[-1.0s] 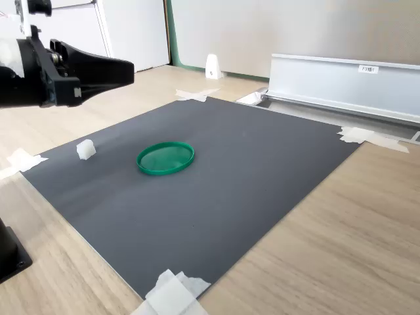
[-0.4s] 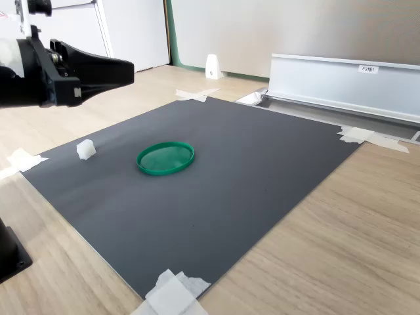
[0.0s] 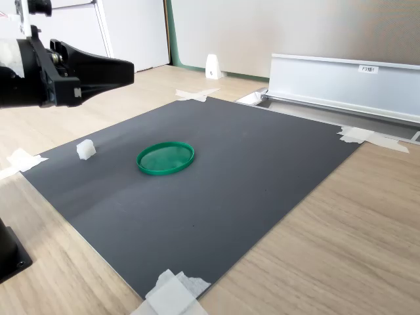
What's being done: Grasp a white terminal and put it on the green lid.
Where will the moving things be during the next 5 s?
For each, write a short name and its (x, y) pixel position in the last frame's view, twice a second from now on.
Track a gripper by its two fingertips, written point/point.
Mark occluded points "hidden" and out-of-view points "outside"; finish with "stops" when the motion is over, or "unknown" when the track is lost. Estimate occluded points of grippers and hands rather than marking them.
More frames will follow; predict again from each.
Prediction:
black robot gripper: (131, 71)/(134, 73) (122, 52)/(124, 54) (116, 42)/(119, 44) (114, 39)/(118, 40) (109, 78)/(116, 79) (98, 92)/(114, 95) (68, 86)/(103, 94) (43, 88)/(81, 92) (58, 106)/(93, 110) (53, 126)/(87, 134) (61, 134)/(94, 139)

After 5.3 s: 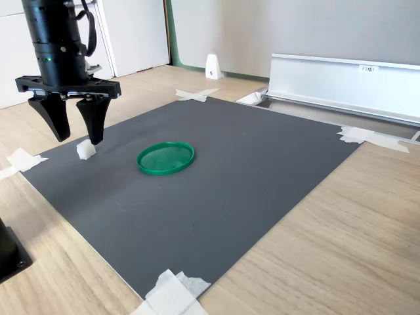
white terminal block: (86, 150) (86, 150) (87, 149) (88, 146) (103, 143) (135, 147) (166, 150) stops
black robot gripper: (64, 138)/(98, 142) (69, 146)/(99, 149) (76, 150)/(97, 153) (81, 146)/(93, 148) (95, 144)/(108, 145) (129, 147)/(140, 149) (160, 150)/(171, 152) (157, 150)/(173, 154) (156, 103)/(176, 104) (146, 73)/(164, 73) (131, 64)/(145, 65)

